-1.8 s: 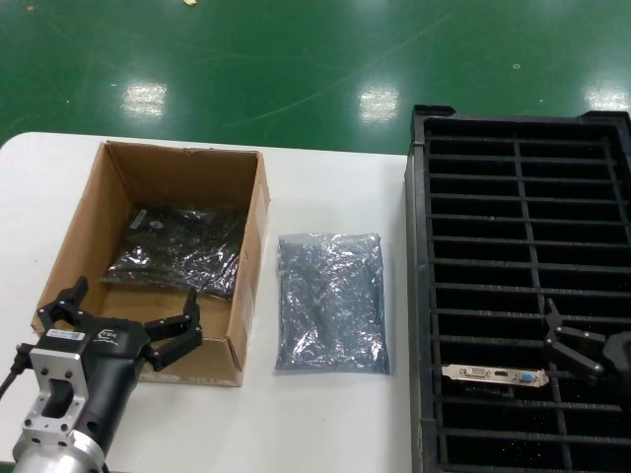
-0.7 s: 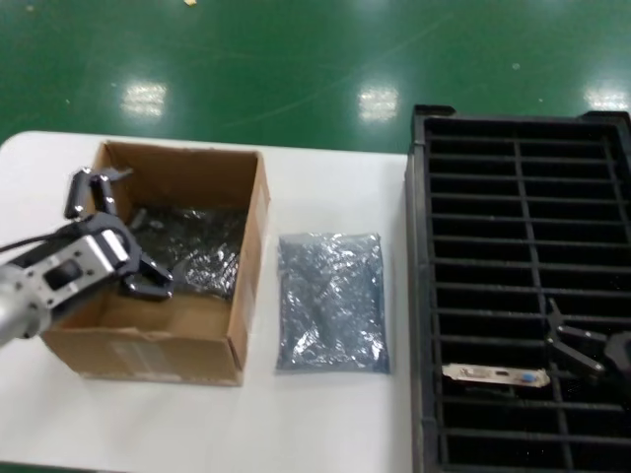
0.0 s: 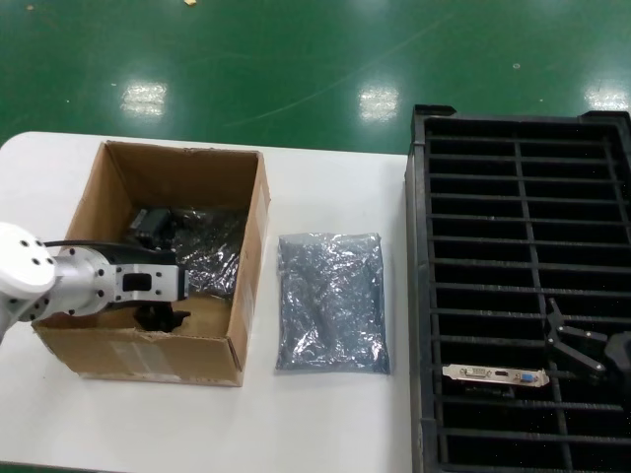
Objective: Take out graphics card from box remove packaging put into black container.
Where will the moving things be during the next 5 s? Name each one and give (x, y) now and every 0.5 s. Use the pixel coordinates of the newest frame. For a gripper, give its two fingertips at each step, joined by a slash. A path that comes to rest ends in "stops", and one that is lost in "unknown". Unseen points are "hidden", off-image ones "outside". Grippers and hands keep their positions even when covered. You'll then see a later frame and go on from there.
black graphics card with metal bracket: (177, 246) (177, 246) (177, 246) (177, 246) (176, 246) (172, 242) (162, 229) (154, 201) (162, 156) (215, 189) (248, 223)
translucent antistatic bag: (180, 250) (180, 250) (180, 250) (180, 250) (179, 249) (175, 243) (168, 229) (160, 200) (170, 153) (223, 186) (255, 221)
robot's left gripper: (185, 228)/(186, 311) (183, 241)/(179, 321) (183, 240)/(180, 311) (185, 251)/(183, 296) (185, 262)/(185, 280) (180, 260)/(180, 266) (166, 216)/(167, 221) (159, 174)/(159, 179) (153, 122)/(154, 128) (215, 160)/(216, 166) (248, 196)/(249, 202)

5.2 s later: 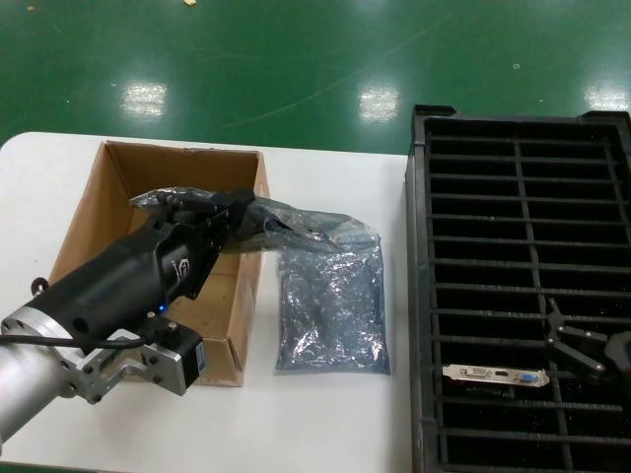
robot's right gripper: (553, 301)/outside (496, 237)/(604, 211) (489, 172)/(583, 141) (486, 176)/(552, 148) (440, 220)/(460, 205) (383, 261)/(389, 254) (340, 262)/(343, 256) (341, 242)/(344, 236) (335, 244)/(337, 239) (346, 219)/(348, 213) (321, 245)/(322, 239)

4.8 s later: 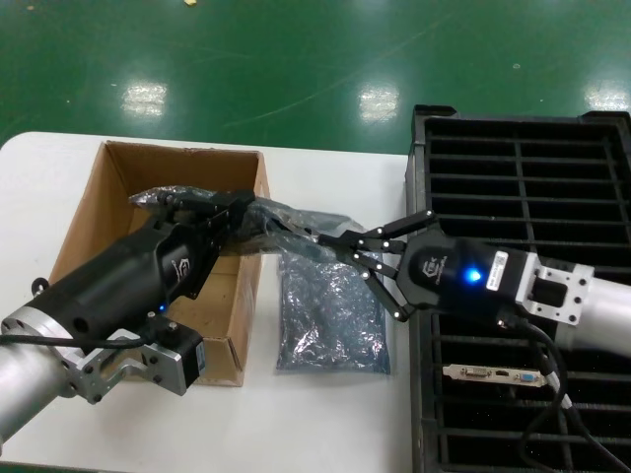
black graphics card with metal bracket: (248, 224) (247, 222) (246, 221) (244, 218) (243, 216) (241, 214) (242, 217) (241, 214) (239, 210) (245, 215) (264, 242)
translucent antistatic bag: (255, 222) (253, 221) (251, 221) (249, 219) (247, 217) (246, 215) (246, 217) (245, 215) (243, 211) (250, 212) (272, 230)
robot's right gripper: (329, 241)/(331, 236) (313, 240)/(314, 235) (314, 237)/(315, 232) (304, 234)/(308, 220) (287, 233)/(292, 218) (295, 228)/(298, 221) (308, 234)/(312, 224) (295, 237)/(307, 212) (287, 227)/(296, 210) (291, 210)/(297, 200) (326, 208)/(332, 198)

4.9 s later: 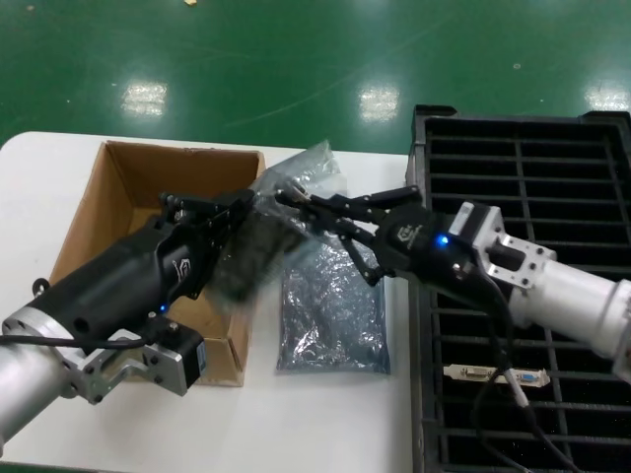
black graphics card with metal bracket: (262, 241) (270, 246) (272, 250) (265, 251) (260, 255) (261, 243) (261, 227) (259, 228) (258, 235) (254, 226) (251, 227)
translucent antistatic bag: (271, 229) (276, 238) (277, 244) (273, 246) (270, 246) (261, 234) (258, 224) (257, 226) (256, 230) (253, 225) (249, 226)
robot's right gripper: (317, 208)/(323, 198) (339, 216)/(342, 211) (334, 206)/(338, 201) (324, 219)/(328, 214) (319, 238)/(323, 233) (332, 224)/(342, 206) (335, 252)/(355, 214) (327, 253)/(345, 220) (325, 244)/(333, 230) (323, 245)/(326, 240) (308, 248)/(318, 228)

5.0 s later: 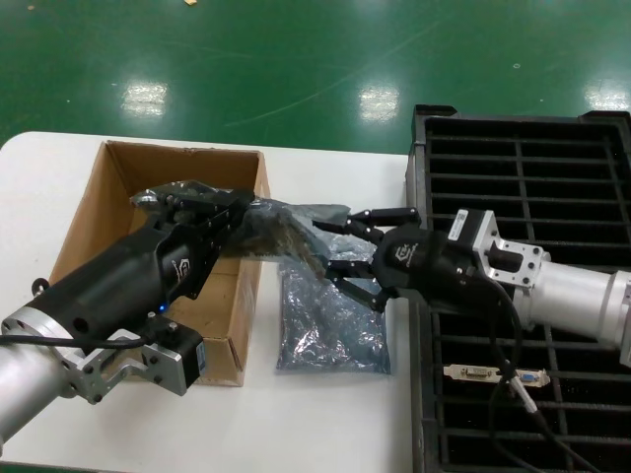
black graphics card with metal bracket: (251, 227) (248, 227) (245, 227) (244, 228) (241, 227) (236, 224) (235, 220) (257, 220) (292, 230) (415, 229) (471, 230)
translucent antistatic bag: (249, 226) (248, 225) (246, 224) (245, 224) (243, 223) (240, 221) (242, 219) (247, 215) (251, 215) (259, 204) (261, 200)
robot's right gripper: (308, 248)/(318, 228) (288, 253)/(306, 216) (274, 267)/(285, 243) (273, 253)/(278, 243) (268, 259)/(274, 249) (254, 254)/(267, 235) (260, 245)/(275, 226) (299, 241)/(307, 230) (337, 242)/(343, 231) (460, 254)/(468, 242) (554, 252)/(564, 241)

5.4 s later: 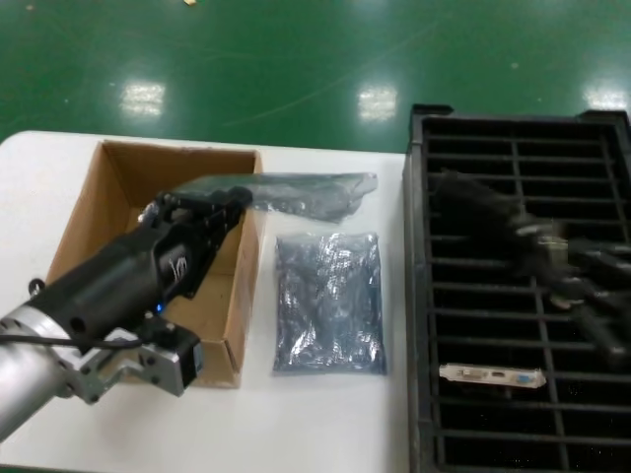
black graphics card with metal bracket: (498, 231) (449, 306) (464, 338) (489, 336) (510, 333) (514, 328) (518, 323) (524, 309) (525, 309) (522, 308) (516, 309)
graphics card with silver bracket and blue port: (495, 378) (495, 378) (495, 378) (495, 378) (494, 377) (492, 371) (490, 364) stops
robot's right gripper: (534, 254)/(544, 242) (489, 321)/(493, 306) (497, 341)/(500, 326) (515, 326)/(518, 311) (538, 327)/(539, 314) (543, 318)/(544, 304) (547, 322)/(547, 307) (551, 300)/(551, 286) (550, 304)/(549, 291) (546, 303)/(546, 290) (533, 315)/(533, 302)

